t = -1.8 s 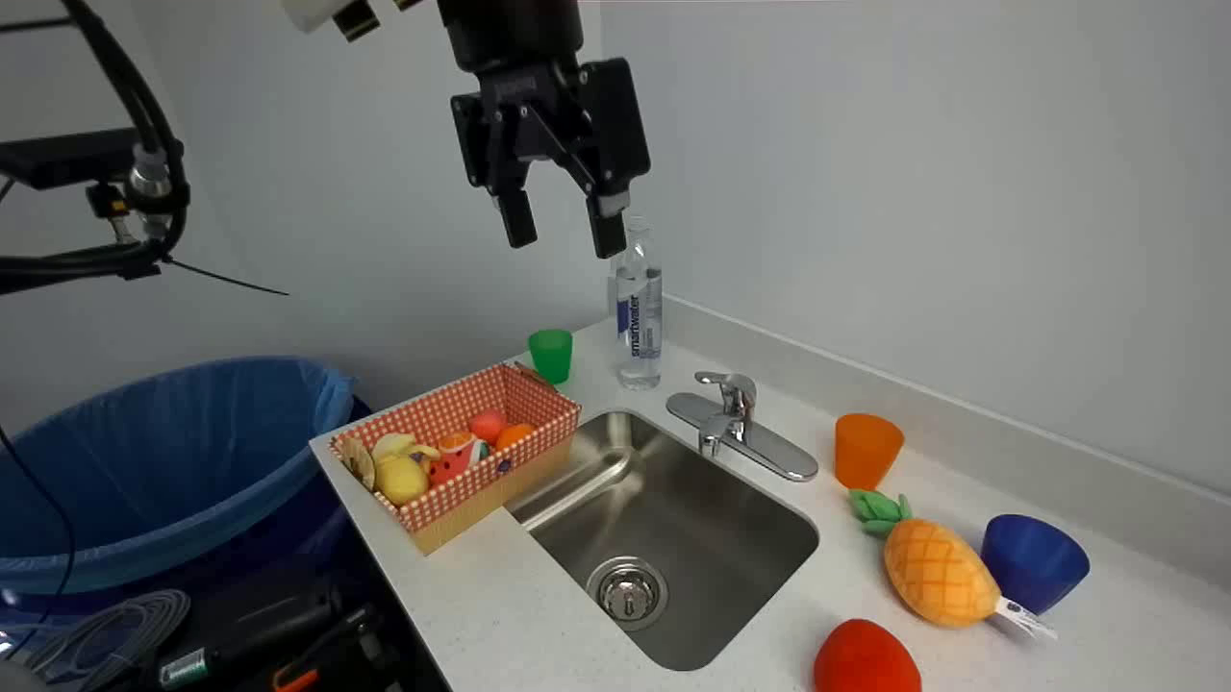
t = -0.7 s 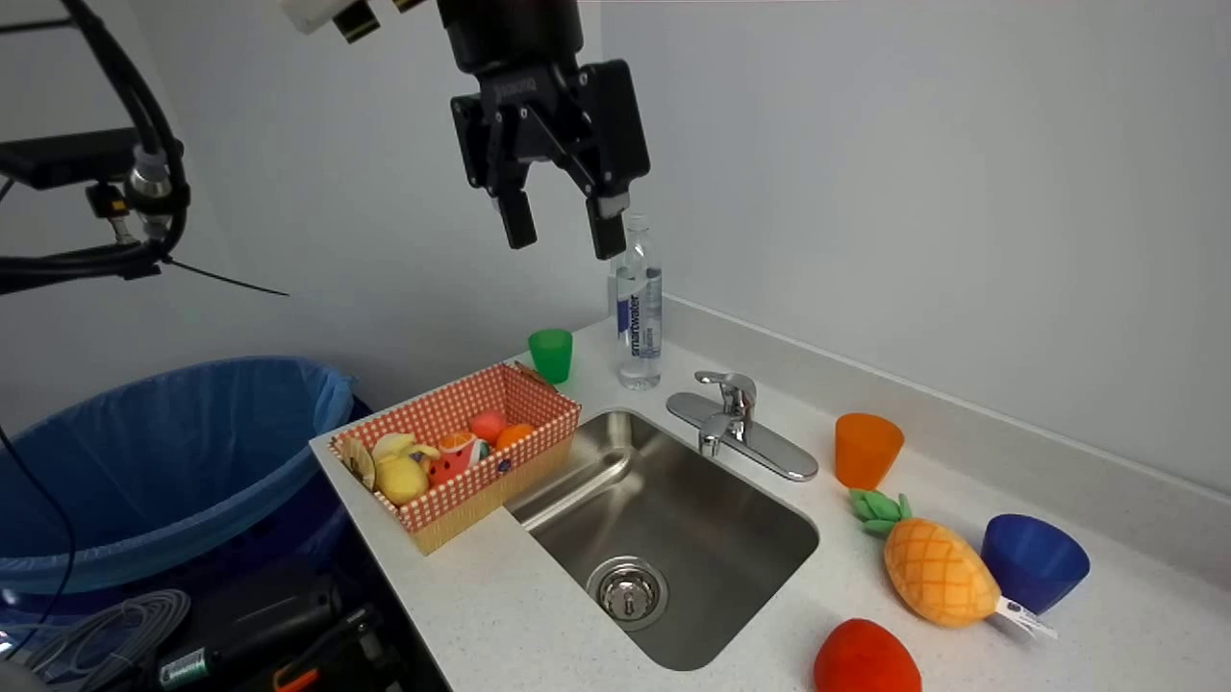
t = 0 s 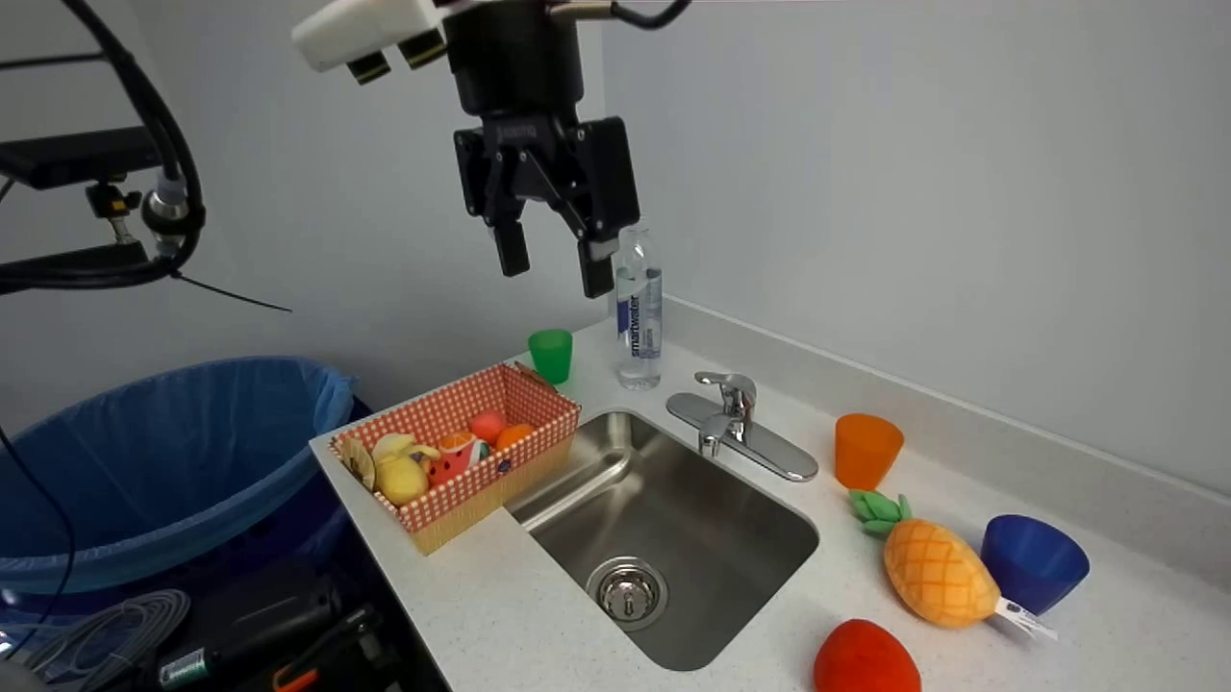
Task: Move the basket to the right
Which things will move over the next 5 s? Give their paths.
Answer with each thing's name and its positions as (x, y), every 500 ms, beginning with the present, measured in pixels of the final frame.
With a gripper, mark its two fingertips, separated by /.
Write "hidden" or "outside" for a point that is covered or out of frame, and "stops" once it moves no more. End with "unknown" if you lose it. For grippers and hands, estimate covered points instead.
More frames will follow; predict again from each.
gripper: (601, 290)/(523, 273) (571, 357)/(506, 325) (553, 381)/(491, 348) (553, 381)/(491, 348) (551, 386)/(490, 352) (548, 391)/(486, 357) (530, 457)/(472, 419) (527, 488)/(472, 449) (526, 490)/(471, 451) (524, 496)/(472, 460) (501, 496)/(464, 474)

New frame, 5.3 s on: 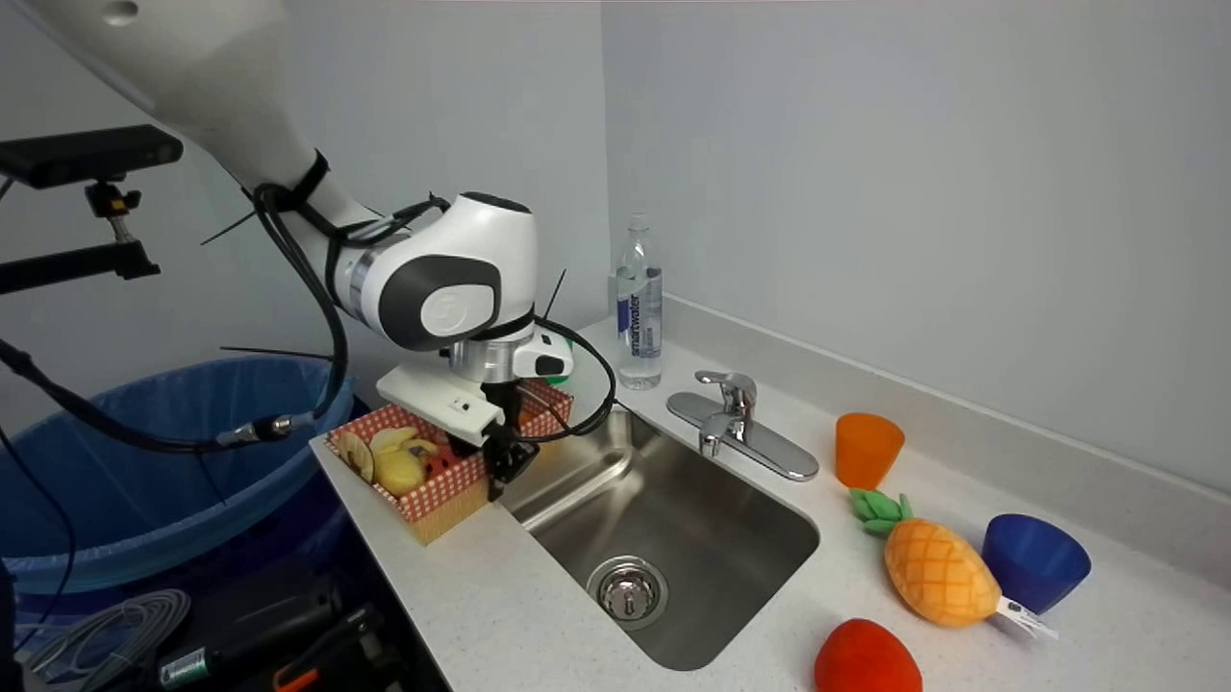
red checkered basket of toy fruit: (452, 446) (465, 465) (512, 495) (554, 529) (584, 571) (611, 615) (639, 659) (654, 670) (654, 650) (652, 634) (650, 630)
gripper: (495, 497)/(478, 488) (506, 507)/(502, 504) (545, 544)/(540, 539) (581, 588)/(577, 582) (604, 644)/(600, 636) outside outside outside outside outside/(586, 670) outside/(582, 627)

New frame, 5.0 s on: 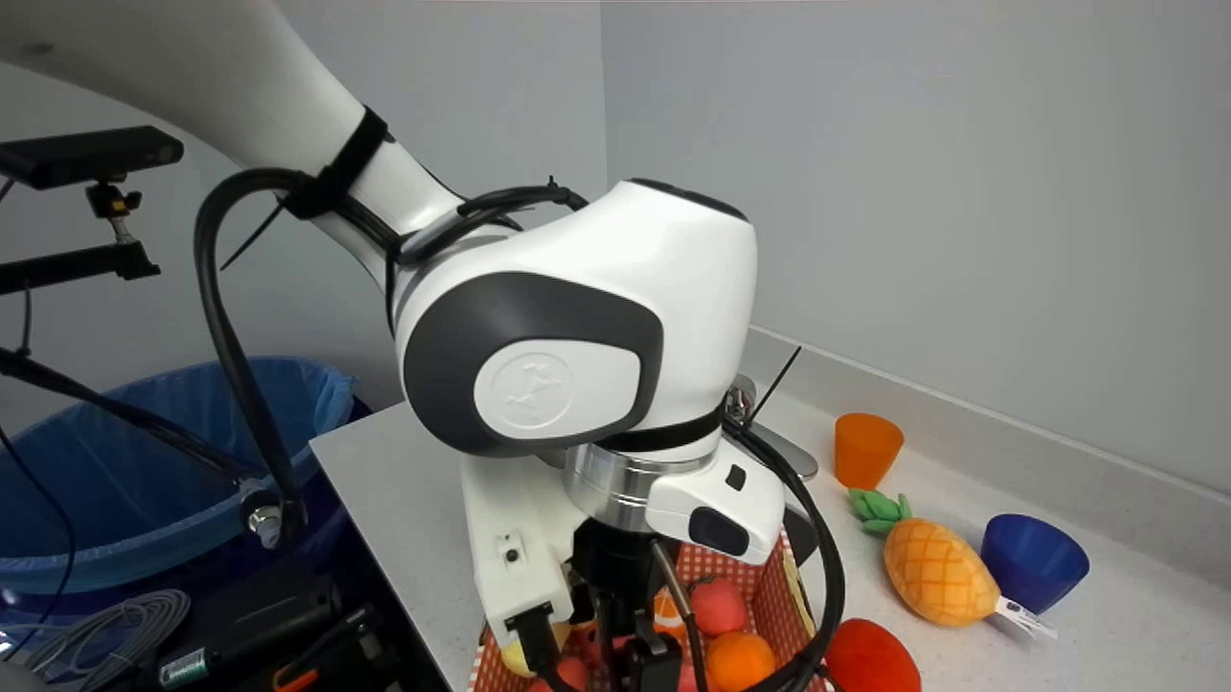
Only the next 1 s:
gripper: outside/(582, 627) (626, 675)/(581, 584) (623, 558)/(568, 502)

